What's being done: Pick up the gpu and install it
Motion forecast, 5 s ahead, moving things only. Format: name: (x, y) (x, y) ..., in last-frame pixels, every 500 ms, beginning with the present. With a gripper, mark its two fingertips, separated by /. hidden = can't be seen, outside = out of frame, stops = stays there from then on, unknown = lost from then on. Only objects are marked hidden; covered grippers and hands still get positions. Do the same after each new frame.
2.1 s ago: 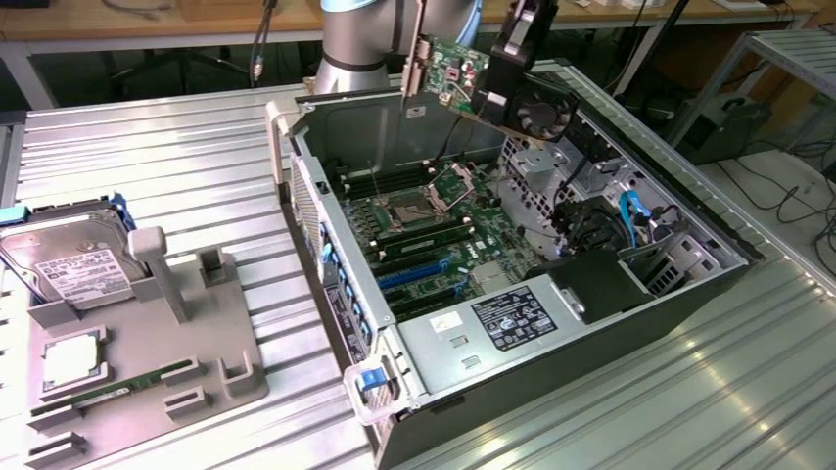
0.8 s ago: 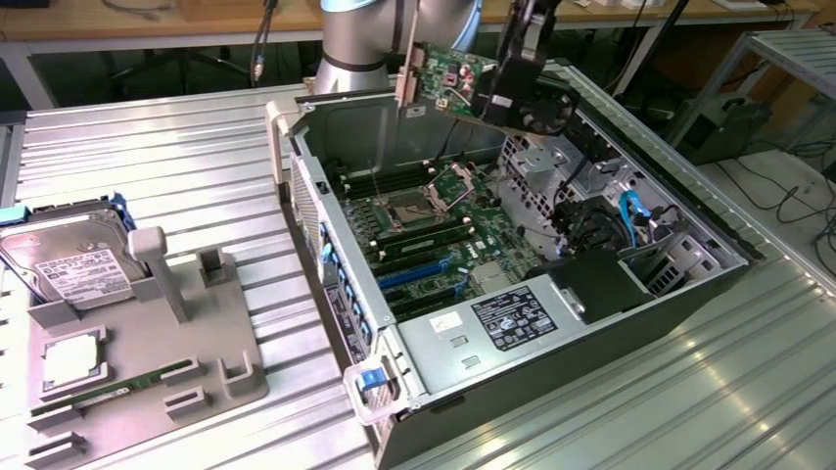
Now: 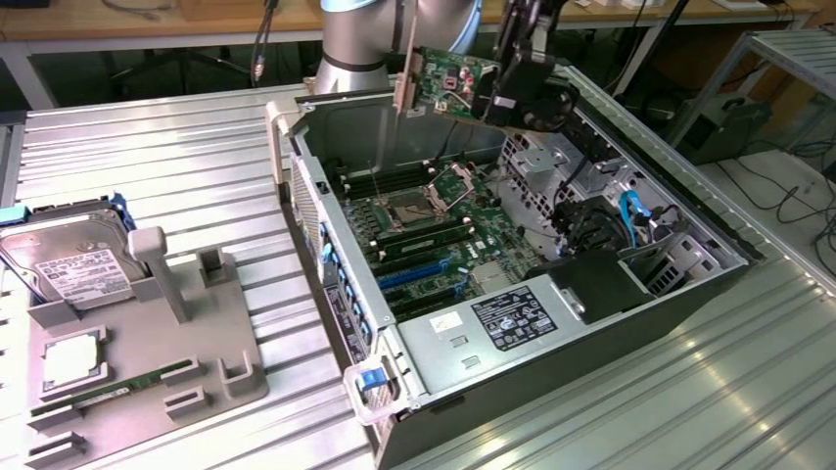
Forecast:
green graphics card with black fan: (485, 90) (485, 91) (485, 92) (485, 93) (485, 94) (486, 95) (486, 95) (486, 96) (486, 99) (485, 104) (484, 107)

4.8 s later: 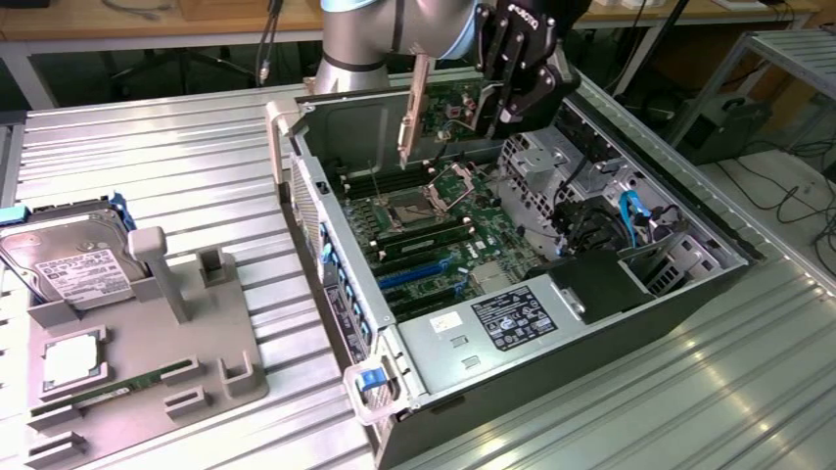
green graphics card with black fan: (485, 107) (484, 108) (483, 109) (483, 110) (481, 111) (478, 114) (475, 116) (472, 120) (469, 124) (466, 128) (463, 132)
gripper: (487, 124)/(495, 135) (486, 127)/(495, 138) (486, 128)/(495, 139) (486, 128)/(494, 140) (486, 128)/(494, 139) (485, 128)/(494, 140) (481, 130)/(490, 141) (478, 132)/(486, 143) (476, 135)/(484, 147) (472, 139)/(480, 150) (470, 143)/(477, 155)

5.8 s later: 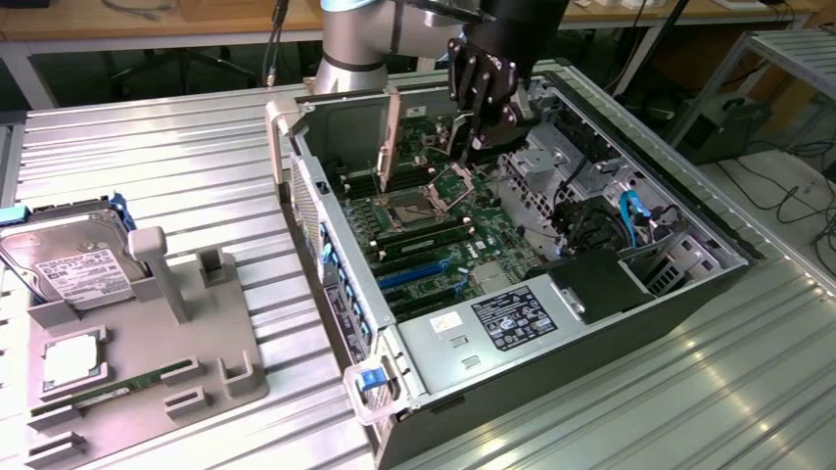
green graphics card with black fan: (457, 138) (457, 141) (453, 147) (451, 153) (449, 162) (448, 168) (448, 171) (447, 173) (447, 174) (446, 177) (445, 182)
gripper: (462, 148)/(469, 159) (462, 152)/(469, 163) (457, 156)/(465, 168) (455, 163)/(462, 174) (454, 169)/(461, 181) (452, 175)/(459, 187) (452, 179)/(459, 190) (452, 179)/(459, 190) (452, 179)/(459, 191) (450, 184)/(457, 196) (448, 188)/(455, 199)

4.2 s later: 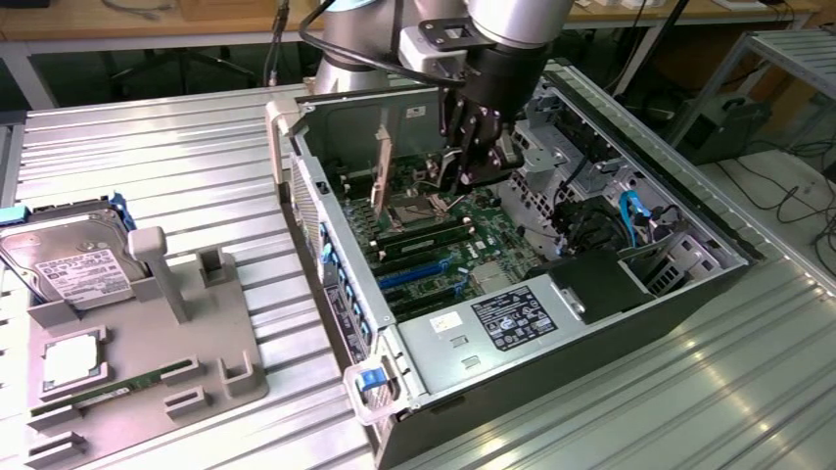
green graphics card with black fan: (447, 175) (446, 179) (444, 183) (443, 187) (442, 192) (441, 195) (441, 197) (441, 199) (440, 202) (440, 206) (438, 210)
gripper: (451, 180)/(458, 192) (449, 186)/(456, 198) (447, 189)/(454, 201) (447, 194)/(453, 205) (446, 197)/(453, 209) (445, 200)/(452, 211) (445, 201)/(452, 212) (446, 203)/(453, 214) (446, 205)/(452, 217) (443, 210)/(450, 222) (440, 213)/(447, 225)

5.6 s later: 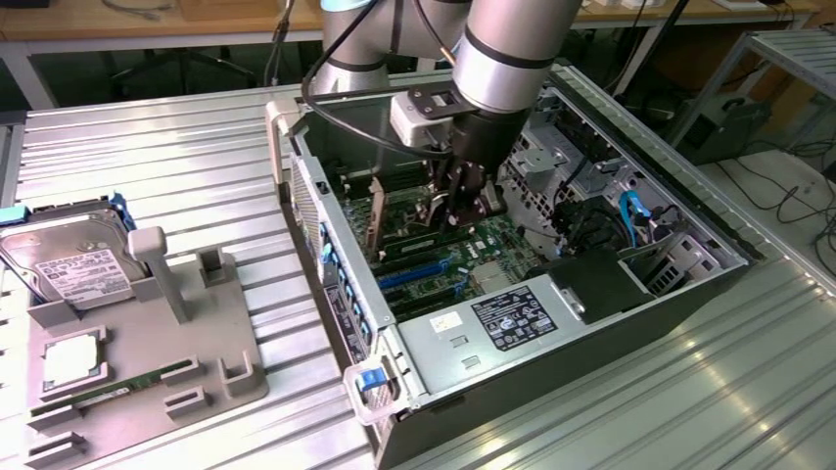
green graphics card with black fan: (436, 214) (436, 215) (436, 216) (433, 222) (431, 225) (430, 227) (428, 229) (426, 231) (425, 234) (423, 238) (422, 241)
gripper: (440, 218)/(447, 229) (440, 218)/(446, 230) (439, 219)/(446, 231) (437, 224)/(444, 236) (435, 228)/(442, 240) (435, 230)/(441, 241) (435, 232)/(442, 243) (432, 235)/(438, 247) (431, 238)/(437, 250) stops

